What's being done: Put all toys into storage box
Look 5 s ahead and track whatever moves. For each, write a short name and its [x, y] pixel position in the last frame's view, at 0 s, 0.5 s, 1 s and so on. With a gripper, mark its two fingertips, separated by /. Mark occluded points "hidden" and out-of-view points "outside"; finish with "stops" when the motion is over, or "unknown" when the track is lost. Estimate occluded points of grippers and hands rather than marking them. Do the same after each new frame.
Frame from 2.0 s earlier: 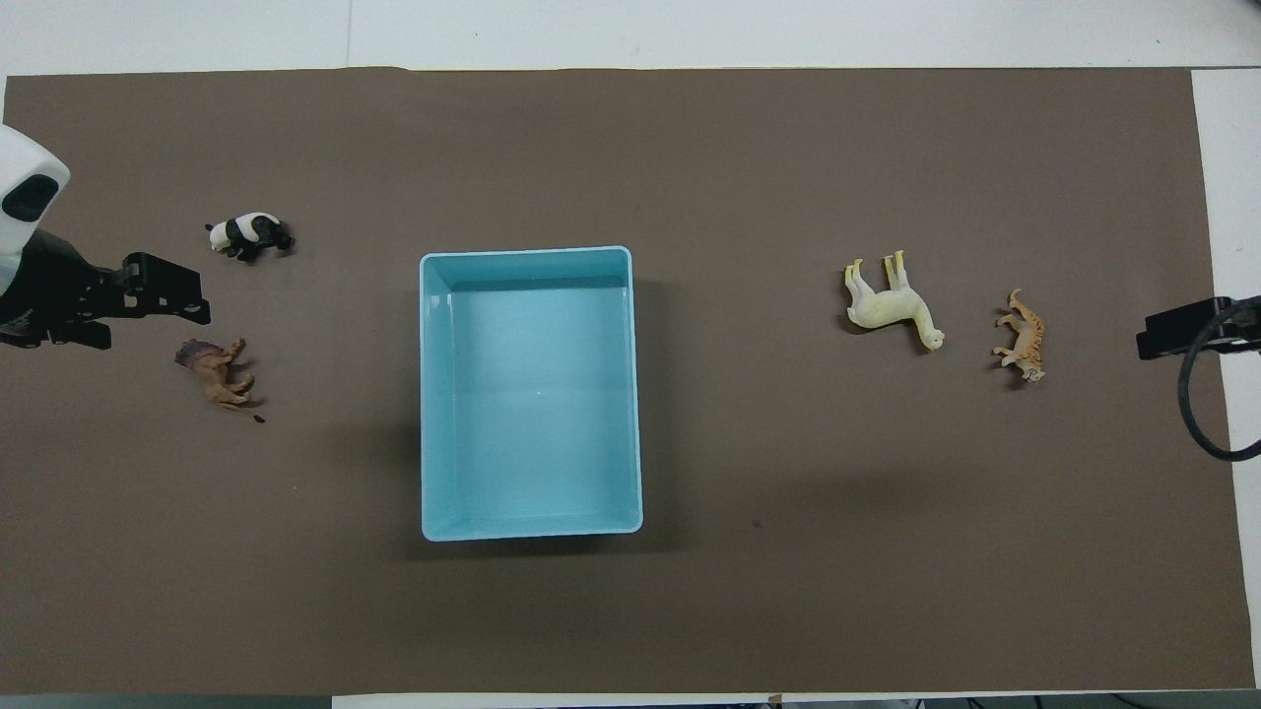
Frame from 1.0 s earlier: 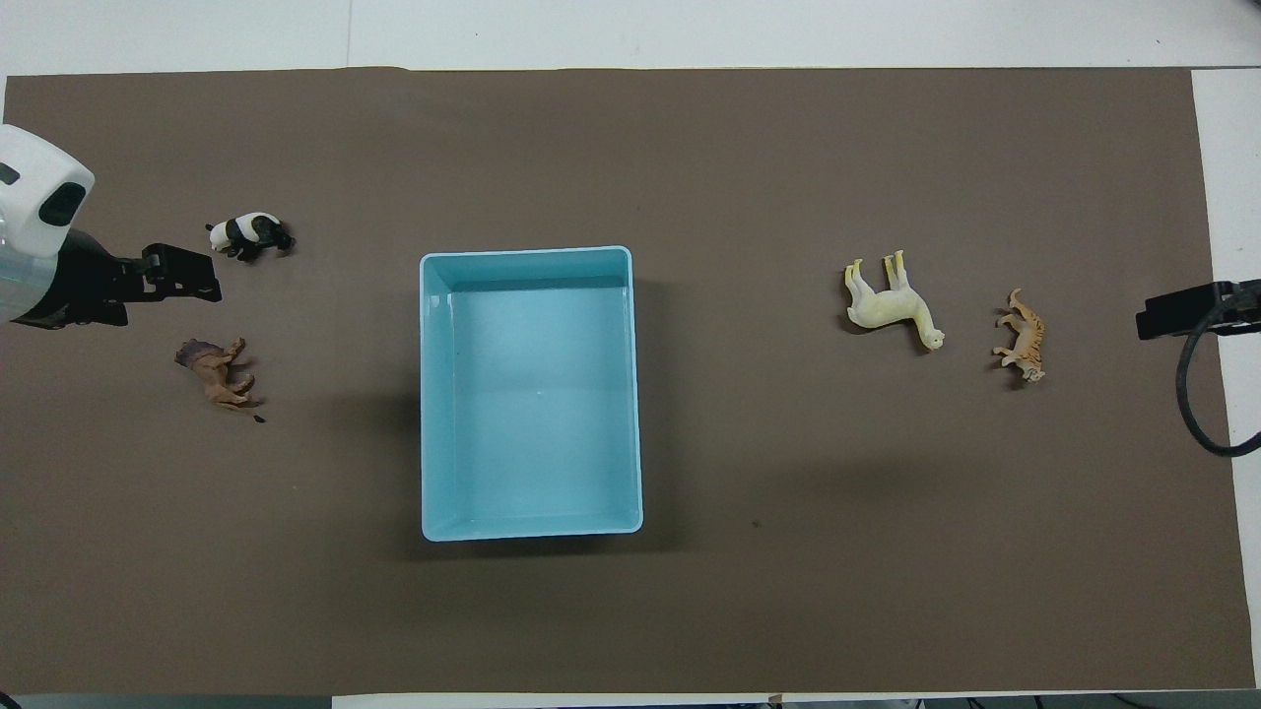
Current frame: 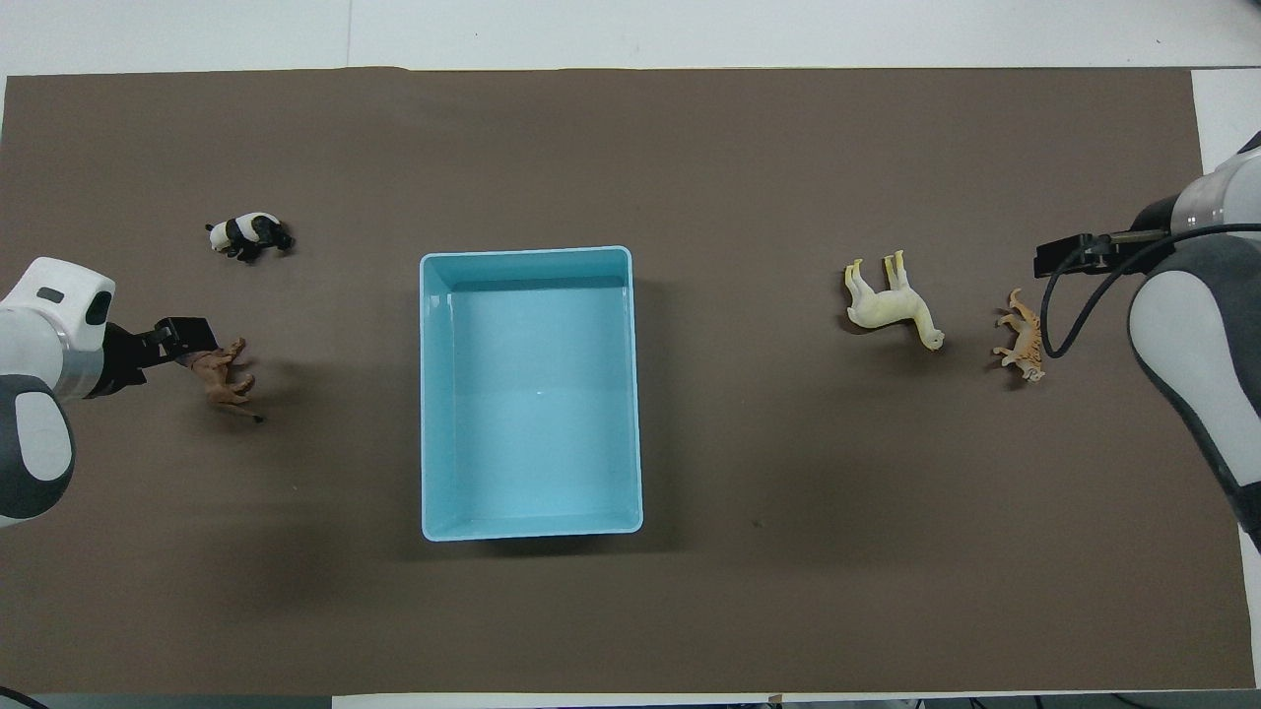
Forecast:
brown toy lion: [219, 374] [219, 374] [219, 374] [219, 374] [216, 372] [263, 356] [387, 324] [459, 327] [556, 400] [556, 400] hidden
orange toy tiger: [1023, 337] [1023, 337] [1023, 337] [1023, 337] [1023, 337] [1025, 335] [1026, 332] [1006, 325] [883, 301] [726, 329] [550, 413]
robot's left gripper: [213, 337]/[146, 368] [206, 322]/[159, 374] [216, 320]/[181, 378] [223, 325]/[189, 381] [218, 337]/[202, 364] [208, 295]/[189, 323] [369, 257]/[348, 287] [521, 316]/[496, 342] [538, 322]/[485, 377] [347, 245]/[313, 316] [184, 203]/[176, 279]
robot's right gripper: [1131, 263]/[1047, 266] [1068, 290]/[994, 294] [1057, 313]/[987, 318] [1058, 327]/[989, 330] [1064, 330]/[997, 331] [1061, 333]/[1007, 333] [1043, 331]/[1021, 331] [1057, 291]/[1033, 288] [905, 286]/[880, 278] [748, 309]/[725, 295] [607, 408]/[565, 381]

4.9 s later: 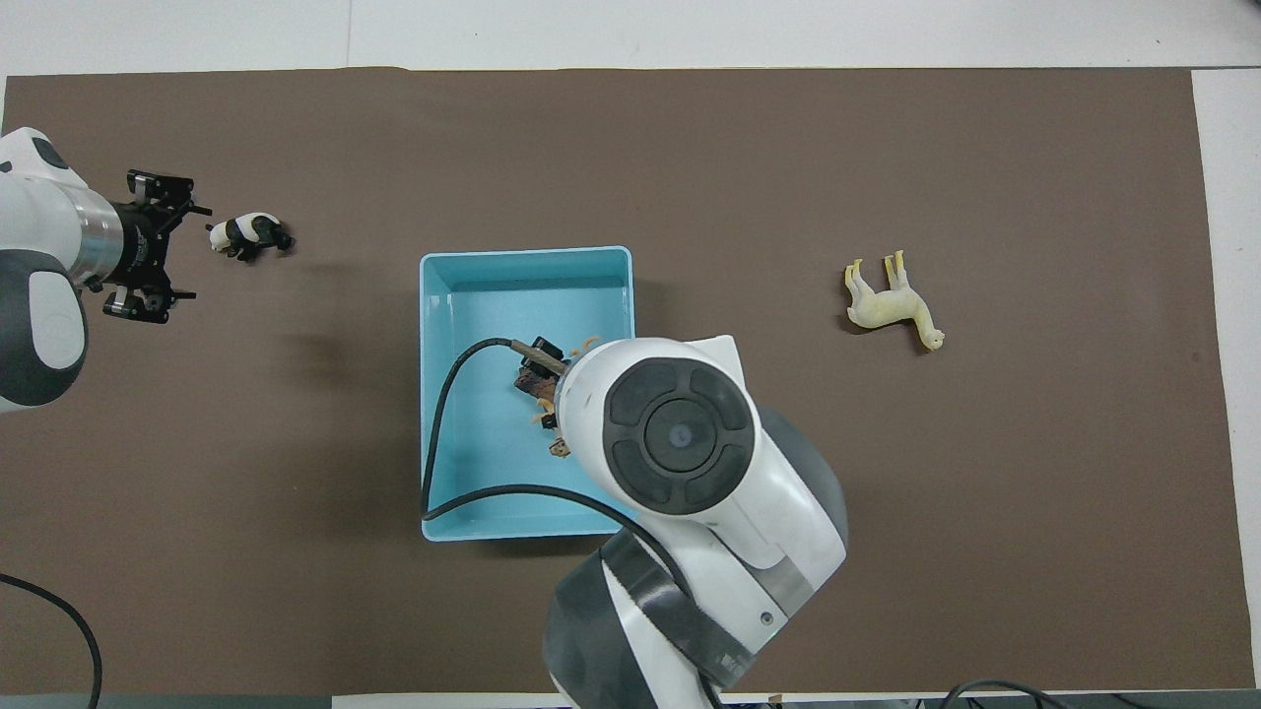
brown toy lion: hidden [571, 396] [571, 396] [571, 396] [571, 396] [571, 396] [571, 396] [571, 396] [581, 420] stops
orange toy tiger: [558, 408] [493, 451] stops
toy panda: [250, 236] [250, 236] [250, 236] [250, 236] [250, 236] [250, 243] [260, 196] [475, 251] [542, 310] [552, 323] [552, 323]
cream toy llama: [891, 303] [891, 303] [891, 303] [891, 303] [891, 303] [891, 303] [891, 303] [887, 303] [918, 270] [805, 260] [599, 382]
robot's left gripper: [201, 208]/[189, 284] [177, 187]/[174, 257] [208, 198]/[203, 265] [214, 198]/[211, 265] [232, 204]/[229, 270] [234, 224]/[233, 250] [229, 172]/[225, 202] [452, 216]/[446, 248] [521, 289]/[508, 334] [438, 252]/[389, 318] [258, 298]/[163, 322]
robot's right gripper: [608, 397]/[572, 374] [749, 370]/[666, 332] [937, 262]/[852, 257] [970, 290]/[898, 309] [985, 308]/[926, 348] [971, 309]/[915, 351] [956, 309]/[905, 347] [937, 321]/[919, 334] [983, 300]/[965, 309] [813, 316]/[790, 316] [614, 462]/[584, 461]

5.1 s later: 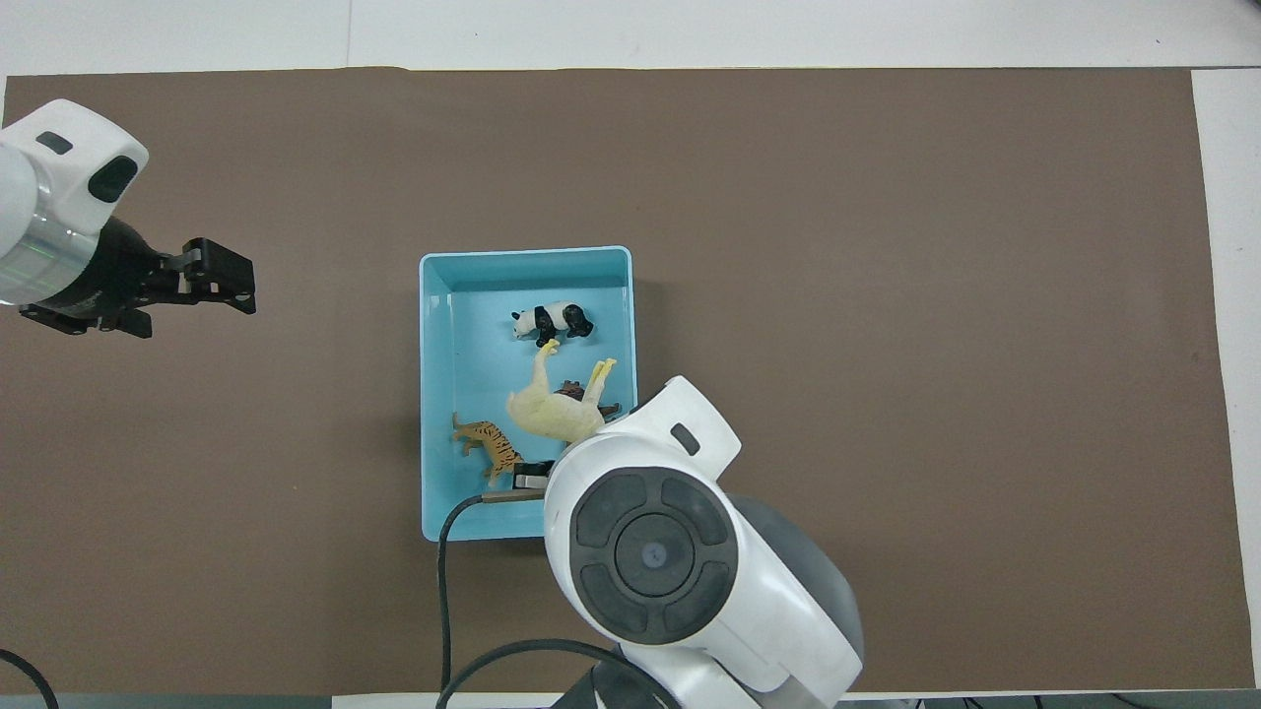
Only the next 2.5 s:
brown toy lion: [585, 423] [598, 398] stops
cream toy llama: [562, 408] [538, 481] stops
robot's left gripper: [235, 305]/[139, 322] [227, 346]/[129, 352] [227, 344]/[129, 349] [215, 342]/[116, 349] stops
robot's right gripper: [619, 474]/[577, 472] [872, 351]/[773, 349] [1184, 299]/[1078, 295] [1223, 310]/[1117, 303] [1235, 307]/[1126, 302] [1235, 309]/[1127, 302]

